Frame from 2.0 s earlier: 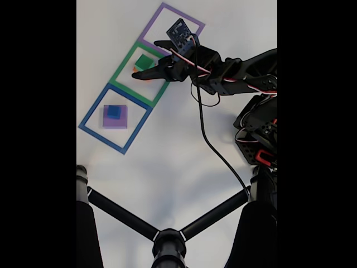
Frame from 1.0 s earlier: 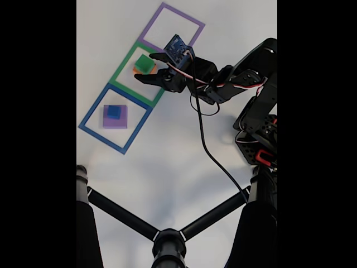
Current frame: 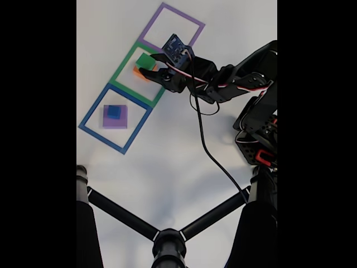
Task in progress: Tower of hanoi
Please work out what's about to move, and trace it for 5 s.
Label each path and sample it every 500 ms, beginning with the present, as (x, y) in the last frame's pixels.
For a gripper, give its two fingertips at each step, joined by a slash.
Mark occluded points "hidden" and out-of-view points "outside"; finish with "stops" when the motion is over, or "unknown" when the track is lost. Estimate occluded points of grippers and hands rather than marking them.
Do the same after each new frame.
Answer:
green cube: (146, 63) (153, 41) (186, 33) (194, 30) (187, 31) (180, 34) (174, 36) stops
black robot gripper: (151, 55)/(139, 69) (161, 33)/(147, 49) (191, 25)/(178, 38) (200, 23)/(186, 33) (194, 25)/(179, 35) (187, 29)/(172, 38) (181, 31)/(165, 41) (182, 27)/(162, 43) (188, 28)/(177, 38) (189, 51)/(177, 68) (166, 74)/(157, 100)

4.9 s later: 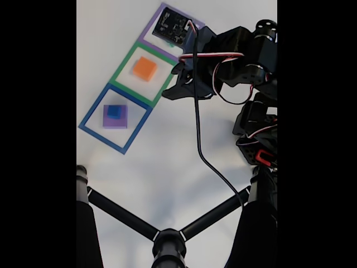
small blue cube: (114, 112) (114, 112) (114, 112) (114, 112) (114, 112) (114, 112) (113, 110) (111, 109) (114, 99) (138, 59) (179, 27)
black robot gripper: (171, 72)/(162, 94) (144, 83)/(134, 122) (130, 90)/(122, 129) (117, 98)/(113, 136) (113, 102)/(109, 140) (113, 104)/(108, 133) (112, 103)/(107, 126) (111, 101)/(107, 119) (114, 93)/(110, 106) (142, 53)/(135, 67) (184, 20)/(173, 36)

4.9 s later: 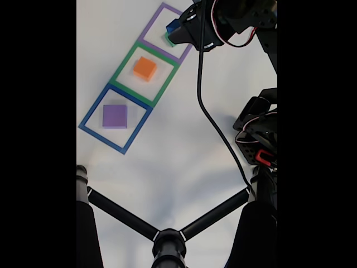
small blue cube: (175, 28) (197, 22) (189, 21) (183, 25) (176, 30) (174, 30) stops
black robot gripper: (180, 21)/(168, 37) (201, 17)/(190, 29) (195, 17)/(182, 25) (189, 21)/(176, 29) (182, 25)/(170, 33) (179, 25)/(167, 32) (180, 27)/(167, 34) (179, 19)/(159, 33) (180, 14)/(159, 29) (185, 18)/(176, 29) (182, 41)/(164, 63)

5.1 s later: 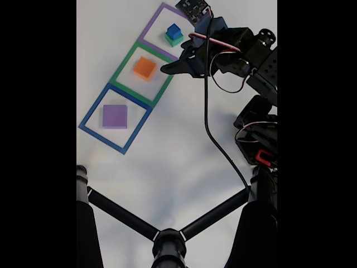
orange block: (145, 69) (145, 69) (145, 69) (145, 69) (145, 69) (145, 69) (144, 68) (143, 67) (138, 61) (141, 72) (140, 90)
black robot gripper: (181, 45)/(161, 69) (163, 47)/(142, 78) (160, 51)/(140, 83) (150, 52)/(131, 85) (150, 56)/(132, 87) (151, 59)/(134, 88) (150, 59)/(134, 84) (149, 59)/(134, 79) (145, 52)/(129, 71) (151, 60)/(134, 83) (149, 77)/(135, 103)

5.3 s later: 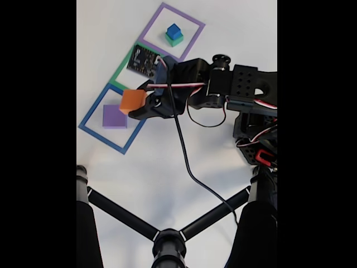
orange block: (133, 102) (121, 110) (116, 115) stops
black robot gripper: (138, 89)/(129, 115) (124, 98)/(118, 122) (118, 103)/(113, 126) (115, 104)/(111, 128) (113, 102)/(108, 130) (117, 86)/(113, 111) (138, 54)/(134, 64) (169, 30)/(164, 39) (189, 17)/(179, 27) (193, 20)/(172, 35) (193, 24)/(167, 40)

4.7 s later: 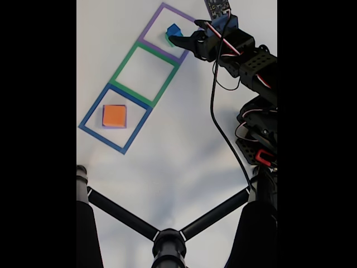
small blue cube: (174, 32) (174, 32) (174, 32) (174, 32) (174, 32) (174, 32) (175, 32) (169, 24) (175, 33) (170, 45) (160, 56)
black robot gripper: (195, 22)/(169, 38) (191, 25)/(166, 42) (182, 25)/(158, 42) (177, 24)/(153, 41) (177, 24)/(158, 37) (177, 24)/(162, 34) (177, 25)/(165, 33) (171, 16)/(160, 25) (178, 24)/(165, 38) (171, 36)/(160, 50) (161, 48)/(151, 60)

